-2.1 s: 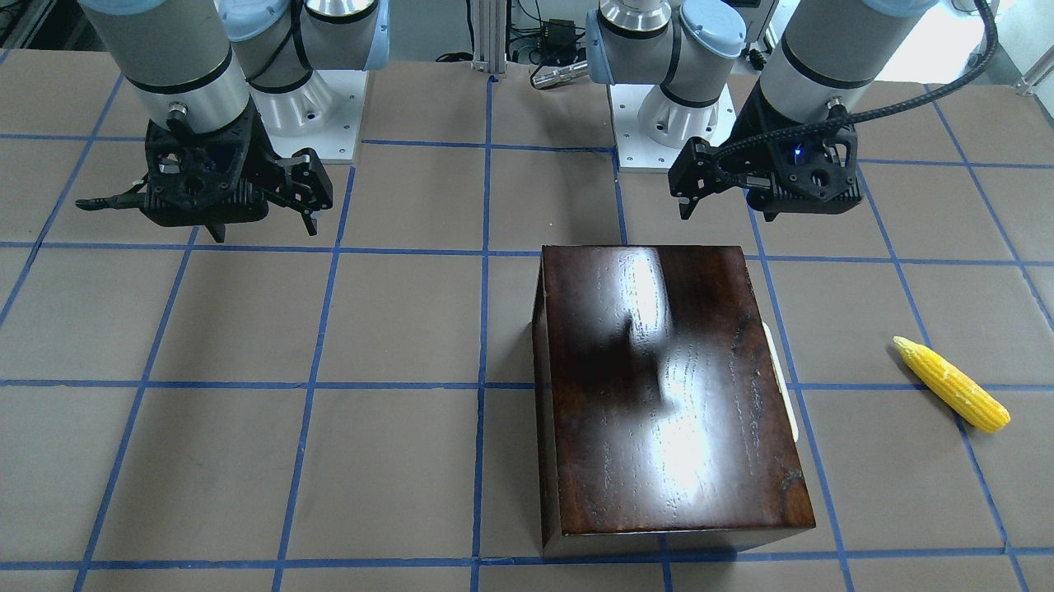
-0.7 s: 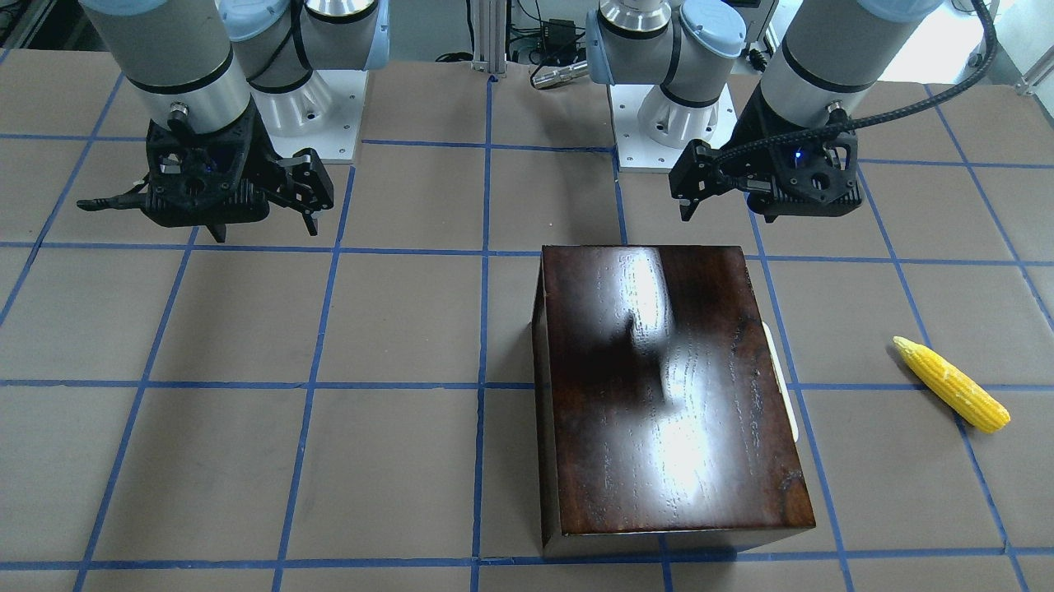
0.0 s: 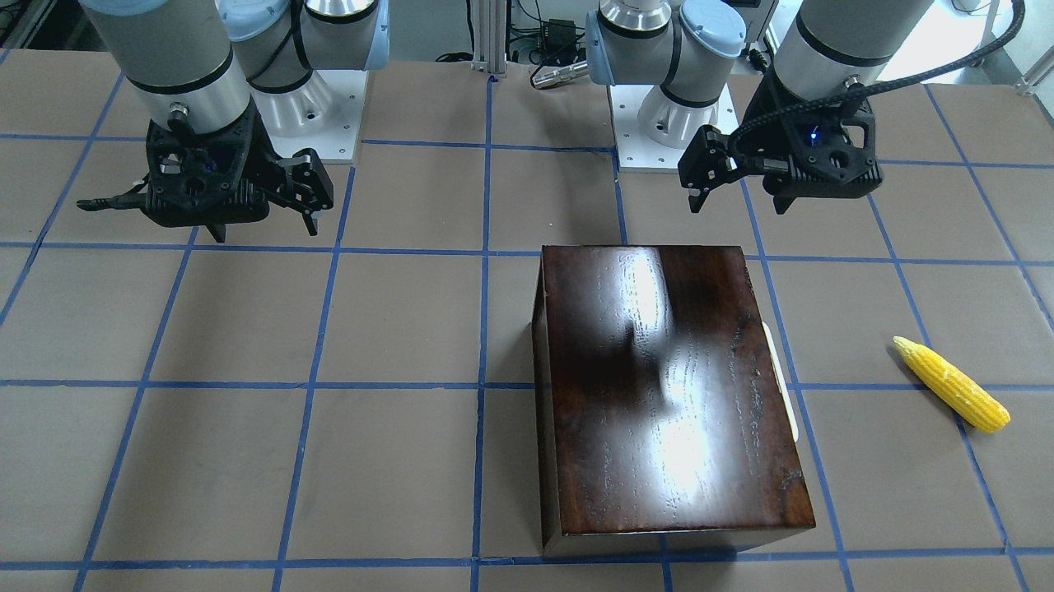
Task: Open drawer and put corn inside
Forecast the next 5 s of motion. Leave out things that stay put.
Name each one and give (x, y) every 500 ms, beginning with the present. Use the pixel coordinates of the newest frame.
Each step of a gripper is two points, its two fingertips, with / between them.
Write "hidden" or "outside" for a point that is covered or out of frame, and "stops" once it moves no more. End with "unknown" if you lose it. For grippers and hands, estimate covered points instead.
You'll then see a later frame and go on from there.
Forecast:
robot's left gripper: (771, 210)/(694, 208) (816, 215)/(742, 220) (874, 245)/(805, 255) (907, 296)/(840, 302) (890, 350)/(828, 348) (869, 383)/(811, 375) (854, 396)/(798, 385) (842, 398)/(787, 388) (831, 403)/(777, 391) (824, 405)/(772, 394) (821, 406)/(770, 395)

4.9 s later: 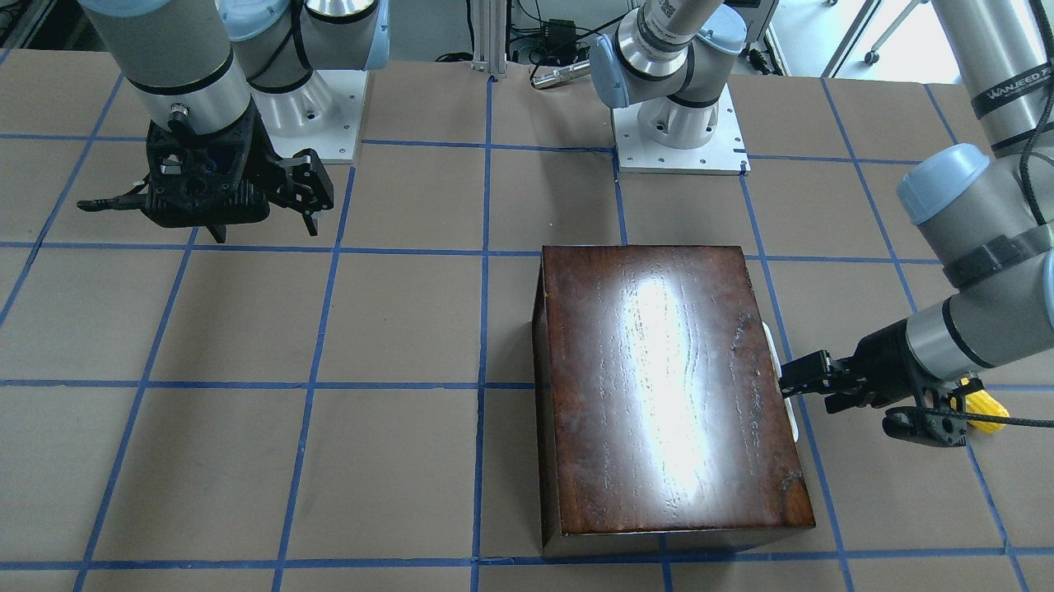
wooden drawer with white handle: (672, 396) (676, 396) (680, 396) (685, 396) (692, 396) (705, 396) (723, 396) (740, 396) (753, 396) (763, 396) (770, 396)
robot's left gripper: (821, 406)/(770, 395) (824, 408)/(773, 398) (835, 411)/(782, 399) (841, 413)/(788, 401) (851, 413)/(799, 402) (866, 412)/(815, 401) (883, 411)/(832, 397) (898, 415)/(846, 400) (912, 420)/(858, 404) (924, 418)/(870, 403) (933, 414)/(879, 400)

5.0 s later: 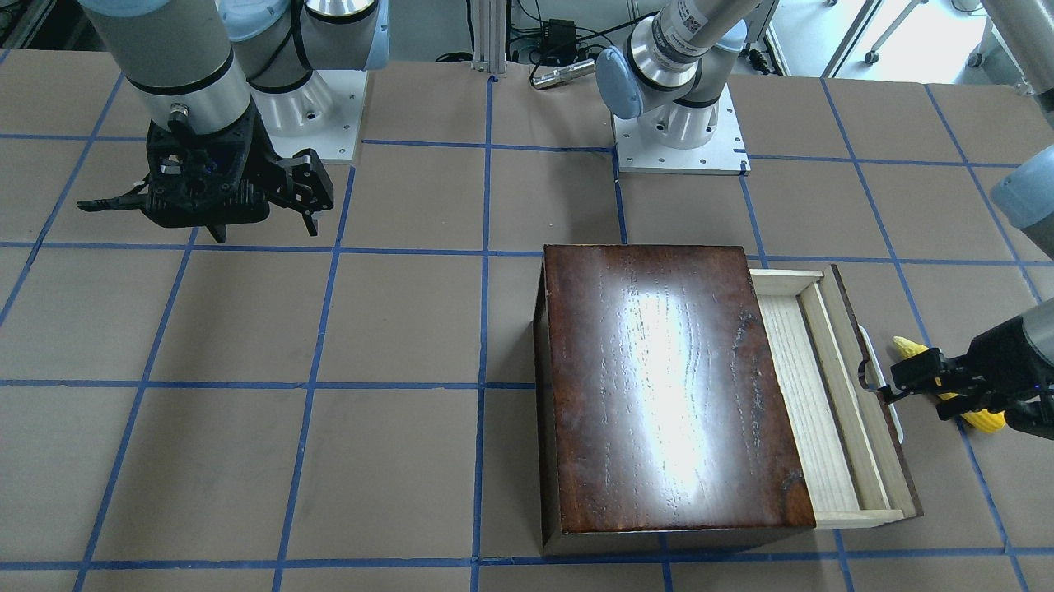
yellow corn cob: (952, 385) (952, 385) (952, 385) (952, 385) (952, 385) (952, 385) (952, 385) (956, 386) (976, 386) (1012, 386) (1025, 372)
robot's left gripper: (934, 413)/(879, 399) (974, 388)/(916, 383) (1010, 362)/(963, 370) (994, 354)/(953, 369) (992, 364)/(950, 383) (982, 372)/(942, 393) (977, 379)/(940, 400) (961, 388)/(943, 398) (987, 396)/(976, 402) (1028, 399)/(1014, 403) outside/(1037, 387)

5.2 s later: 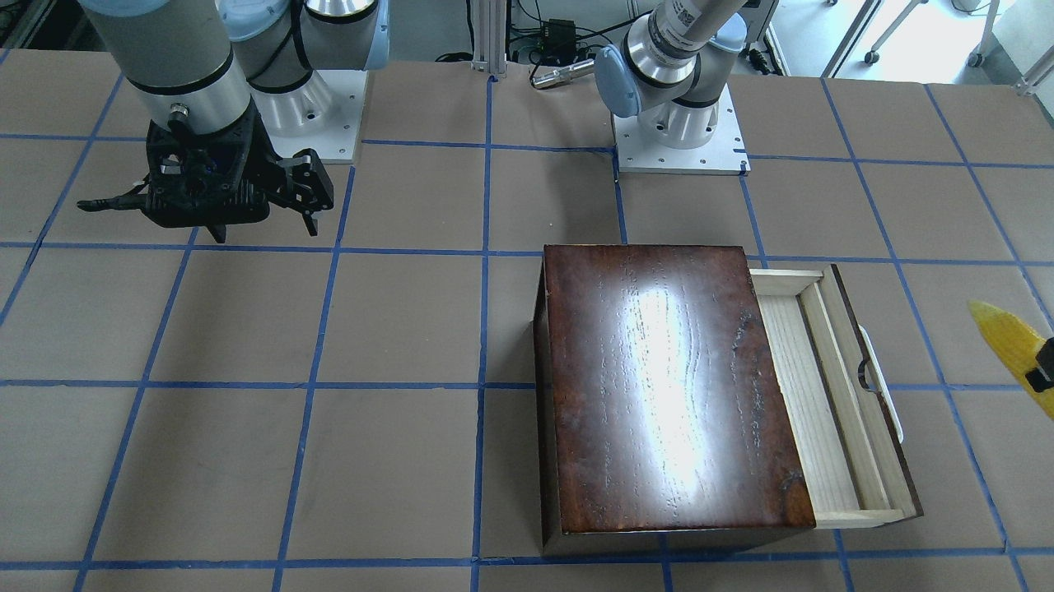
yellow corn cob: (1028, 367) (954, 373) (883, 379) (860, 387) (836, 396) (824, 402) stops
robot's left gripper: (1046, 380)/(1027, 382) (961, 383)/(941, 383) (875, 390)/(855, 387) (842, 391)/(824, 389) (828, 403)/(811, 400) (826, 416)/(803, 412) (844, 419)/(790, 409) (864, 414)/(796, 401) (886, 392)/(812, 379) (846, 349)/(765, 338) (770, 318)/(689, 306)

